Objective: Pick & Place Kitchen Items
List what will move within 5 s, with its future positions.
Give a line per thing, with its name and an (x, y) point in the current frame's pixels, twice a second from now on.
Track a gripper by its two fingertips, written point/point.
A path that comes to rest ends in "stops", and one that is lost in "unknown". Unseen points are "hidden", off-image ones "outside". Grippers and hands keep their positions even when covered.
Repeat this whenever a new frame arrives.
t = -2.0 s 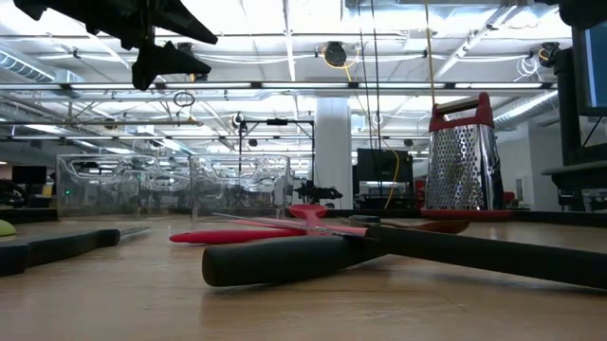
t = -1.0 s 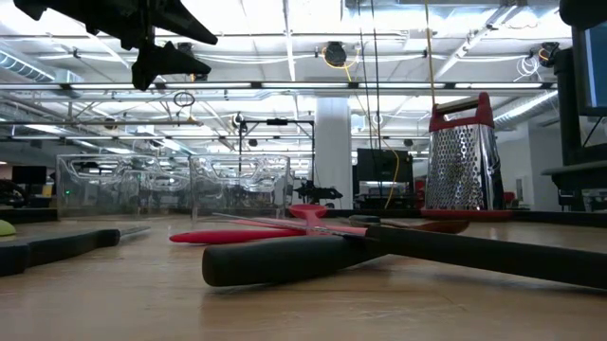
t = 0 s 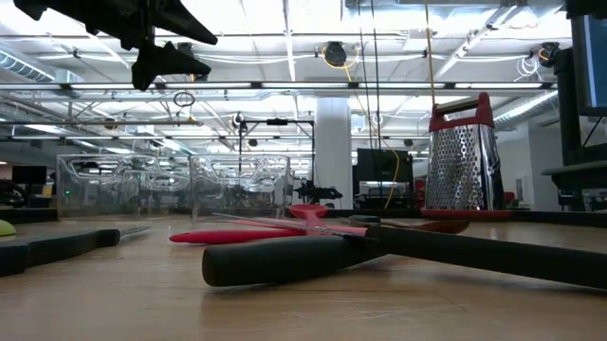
robot's left gripper: (212, 70)/(218, 42) (212, 70)/(218, 42) (212, 71)/(217, 44) (211, 73)/(217, 46) (211, 73)/(216, 47) (211, 73)/(216, 47) (211, 73)/(216, 47) (211, 73)/(217, 46) (213, 69)/(218, 41) (213, 66)/(216, 38) (198, 78)/(201, 44)

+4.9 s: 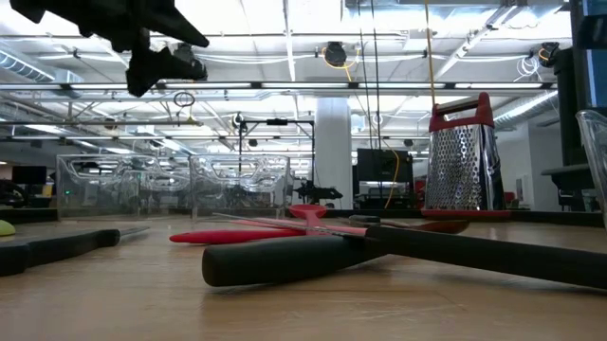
robot's left gripper: (205, 75)/(208, 44) (190, 87)/(204, 50) (177, 112)/(213, 83) (142, 127)/(191, 105) (113, 122)/(168, 100) (101, 130)/(158, 112) outside/(52, 161) outside outside outside outside
robot's right gripper: outside outside outside outside (602, 32)/(602, 32) (518, 68)/(517, 68) (522, 28)/(522, 28) (524, 36)/(524, 36) stops

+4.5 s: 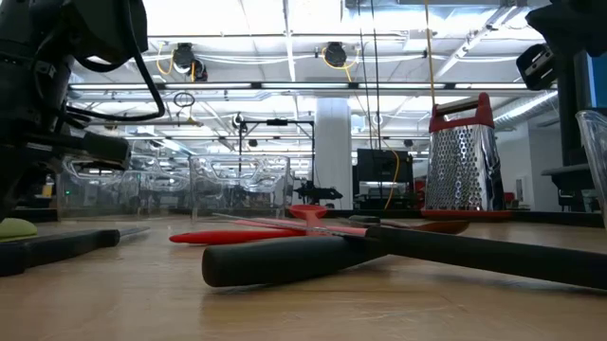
green utensil: (13, 228) (16, 228) (18, 227) (21, 226) (22, 227) (23, 227) (28, 228) stops
robot's left gripper: outside outside outside outside outside/(22, 236) outside/(35, 229) outside/(68, 241) (18, 251)/(59, 250) (27, 243)/(58, 243) (28, 241)/(55, 241) outside/(53, 249)

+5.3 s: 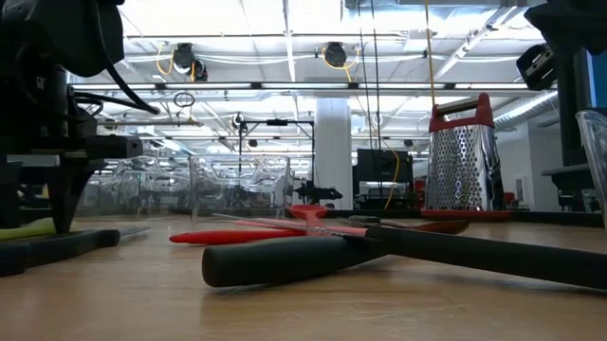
green utensil: (30, 229) (34, 229) (39, 229) (43, 229) (52, 230) (52, 230) (52, 230) (52, 230) (51, 224) (48, 215) (110, 139)
robot's left gripper: outside/(44, 258) (21, 258)/(42, 257) (39, 253)/(44, 253) (59, 238)/(61, 238) (72, 232)/(73, 231) (28, 243)/(55, 238) outside/(30, 284) outside (34, 250)/(36, 250) (33, 232)/(35, 231) (108, 155)/(109, 155)

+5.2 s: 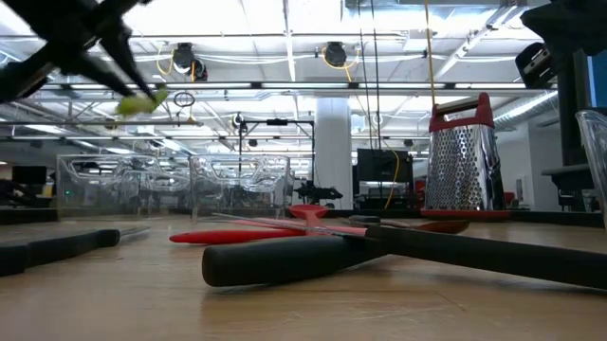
green utensil: (141, 102) (204, 35) hidden (283, 31) (272, 60) (264, 103) (263, 143) (256, 173) (250, 187) (247, 198) (245, 209)
robot's left gripper: (154, 107)/(155, 106) (211, 35)/(211, 34) outside (283, 12)/(284, 11) (273, 58)/(273, 57) (268, 99)/(269, 99) (271, 136)/(272, 136) (262, 166)/(262, 166) (256, 180)/(256, 180) (252, 197)/(254, 197) (250, 197)/(258, 197)
robot's right gripper: (521, 35)/(521, 35) (521, 34)/(521, 34) (521, 34)/(521, 34) (521, 34)/(521, 34) (504, 44)/(504, 44) (495, 52)/(495, 52) stops

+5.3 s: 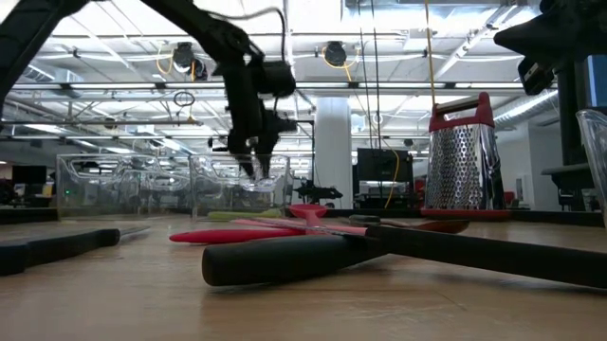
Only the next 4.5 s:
red peeler: (312, 219) (312, 219) (312, 219) (312, 219) (312, 219) (312, 219) (312, 219) (312, 219) (314, 219) (317, 173)
robot's left gripper: (254, 178)/(267, 177) (283, 70)/(295, 58) (311, 29)/(328, 8) (322, 94)/(349, 73) (314, 158)/(346, 143) (302, 210)/(337, 199) (304, 241)/(339, 232) (293, 257)/(319, 253) (301, 261)/(309, 260) (317, 180)/(324, 177)

